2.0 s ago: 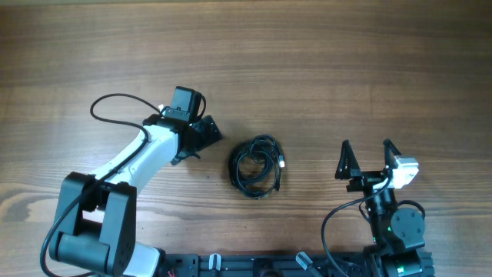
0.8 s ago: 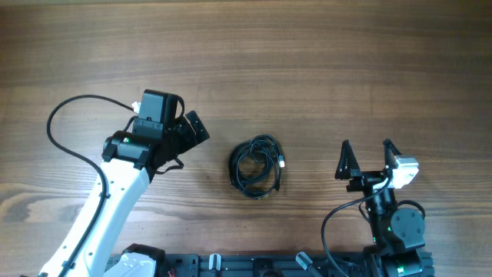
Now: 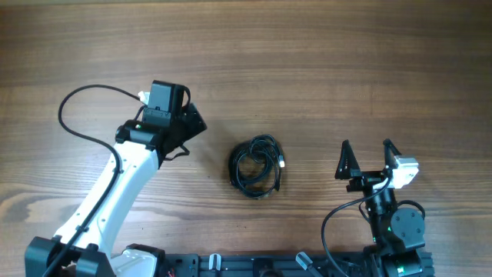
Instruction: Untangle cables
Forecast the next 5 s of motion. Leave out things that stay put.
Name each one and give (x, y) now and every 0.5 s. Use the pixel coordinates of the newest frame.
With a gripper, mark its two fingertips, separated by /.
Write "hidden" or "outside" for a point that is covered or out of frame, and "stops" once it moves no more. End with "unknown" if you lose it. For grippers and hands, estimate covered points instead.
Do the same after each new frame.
coiled black cable bundle: (256, 166) (257, 167) (243, 155) (229, 144) stops
thin black cable: (258, 165) (259, 165) (246, 155) (232, 144) stops
robot's left gripper: (177, 131)/(197, 119) (229, 147)/(234, 147) (221, 147)/(221, 147) (210, 127)/(225, 125) (213, 134)/(219, 132) (217, 134)/(217, 134) (216, 134)/(218, 134) (215, 135)/(220, 134) (217, 135)/(217, 135) (204, 132)/(219, 127) (208, 136)/(213, 134)

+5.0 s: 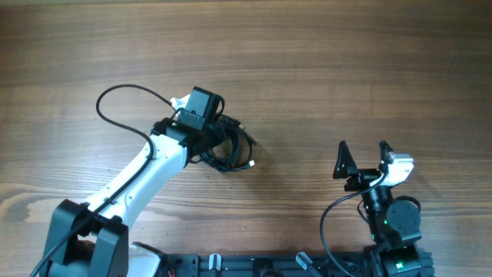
coiled black cable bundle: (226, 144) (226, 144) (230, 142) (243, 134) (255, 140) (271, 149) (276, 152) (279, 156) stops
thin black cable: (228, 143) (228, 143) (232, 141) (244, 132) (255, 138) (273, 147) (279, 150) (280, 154) stops
robot's left gripper: (208, 136)/(213, 134) (209, 137)/(215, 133) (215, 135)/(215, 135) (237, 119)/(237, 119) (238, 120)/(238, 120) (231, 111)/(231, 111) (235, 127)/(235, 127) (263, 158)/(263, 158) (258, 134)/(259, 134) (274, 166)/(274, 166) (269, 165)/(269, 165)
robot's right gripper: (343, 143)/(380, 143) (351, 138)/(372, 147) (344, 140)/(371, 139) (296, 110)/(325, 103) (255, 130)/(275, 131) (281, 114)/(300, 120) (293, 121)/(306, 125) (275, 134)/(284, 137) (273, 133)/(283, 137) (272, 137)/(279, 140) (274, 137)/(277, 139)

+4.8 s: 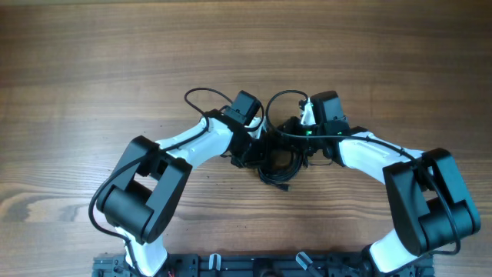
coiled black cable bundle: (278, 158) (275, 158) (266, 150) (261, 147) (252, 150) (253, 132) (259, 104) (278, 125) (277, 126) (274, 131) (273, 131)
thin black cable: (281, 156) (278, 156) (267, 147) (263, 144) (253, 147) (253, 128) (258, 96) (277, 112) (274, 112) (272, 116) (271, 116)
robot's left gripper: (271, 166)/(271, 166) (267, 163)/(267, 163) (262, 160)/(262, 160) (254, 156)/(255, 156) (240, 113)/(258, 110) (240, 128)/(248, 127) (253, 79)/(253, 79) (283, 87)/(283, 87) (281, 91)/(281, 91) stops
robot's right gripper: (273, 136)/(278, 139) (272, 135)/(277, 139) (280, 113)/(280, 113) (322, 87)/(322, 87) (312, 96)/(309, 102) (294, 123)/(301, 128) (309, 115)/(320, 121) (299, 124)/(313, 125) (300, 105)/(308, 104) (299, 107)/(303, 106) (297, 107)/(300, 106)

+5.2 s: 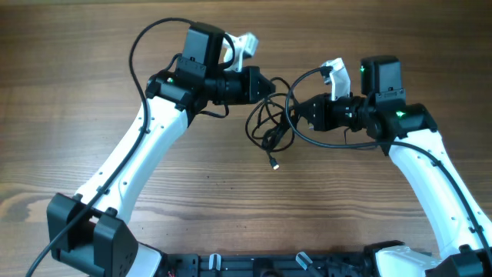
coiled black cable bundle: (274, 131) (278, 104) (269, 117) (262, 126) (263, 130) (271, 128) (276, 120) (278, 112) (289, 114) (274, 97) (294, 102)
thin black cable: (272, 115) (281, 95) (270, 106) (264, 111) (265, 112) (271, 111) (275, 106) (276, 100) (292, 97) (275, 69) (288, 73)
robot's left gripper: (274, 88)/(274, 88) (256, 74)/(256, 74) (264, 84)/(264, 84) (265, 92)/(265, 92) (272, 89)/(272, 89) (263, 83)/(263, 83) (243, 96)/(244, 96) (189, 99)/(192, 98) (226, 105)/(252, 101) (234, 119)/(261, 107) (240, 90)/(271, 86)
robot's right gripper: (299, 109)/(299, 109) (309, 123)/(309, 123) (317, 111)/(320, 112) (292, 118)/(301, 117) (287, 119)/(297, 118) (305, 118)/(305, 118) (310, 116)/(311, 116) (325, 121)/(326, 121) (297, 107)/(297, 107) (283, 68)/(283, 68) (284, 63)/(284, 63)

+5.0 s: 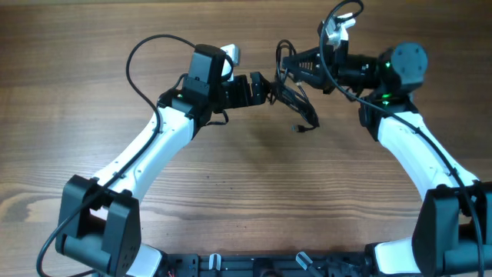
coiled black cable bundle: (294, 102) (221, 109) (284, 126) (286, 124) (275, 116) (221, 103) (188, 99) (197, 82) (202, 74) stops
thin black cable: (288, 73) (248, 87) (281, 97) (283, 89) (288, 87) (297, 93) (369, 88) (382, 100) (382, 100) (400, 104) (446, 131)
robot's left gripper: (240, 90)/(271, 86) (154, 126)/(172, 113) (184, 119)/(206, 119) (249, 110)/(268, 124) (266, 109)/(273, 113) (208, 110)/(213, 109) (169, 111)/(176, 107) (172, 103)/(197, 88) (216, 105)/(221, 103) (233, 122)/(233, 122) (231, 112)/(234, 111)
robot's right gripper: (284, 63)/(284, 63) (280, 81)/(280, 81) (279, 84)/(279, 84) (280, 76)/(280, 77) (280, 77)/(280, 77) (307, 77)/(307, 77) (396, 106)/(396, 106) (386, 118)/(404, 148) (403, 98)/(404, 99) (407, 123)/(407, 123) (386, 80)/(396, 96)

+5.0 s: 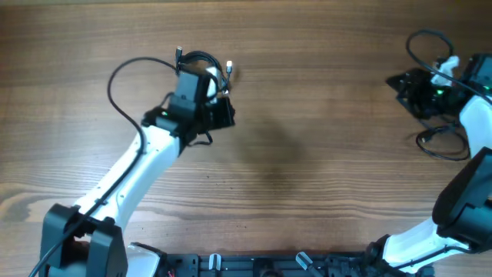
coiled black cable bundle: (204, 72) (204, 72) (206, 71) (226, 120) (230, 136) (230, 138) (234, 140) (240, 141) (246, 143) (239, 130) (229, 113)
robot's left gripper: (231, 112)/(234, 111) (187, 84)/(214, 76) (198, 86)/(201, 85) (221, 134)/(222, 133) (205, 142)/(223, 135) (190, 124)/(200, 122) (229, 132)/(232, 131) (214, 146)/(228, 144) (230, 147)/(235, 147) (230, 140)/(230, 140) (221, 126)/(221, 126)
robot's right gripper: (386, 80)/(396, 96) (380, 77)/(393, 109) (385, 78)/(397, 111) (385, 78)/(397, 111) (385, 78)/(397, 111) (385, 78)/(397, 111) (388, 77)/(395, 112) (386, 81)/(392, 116) (368, 109)/(390, 137) (294, 122)/(321, 131) (234, 134)/(254, 137)

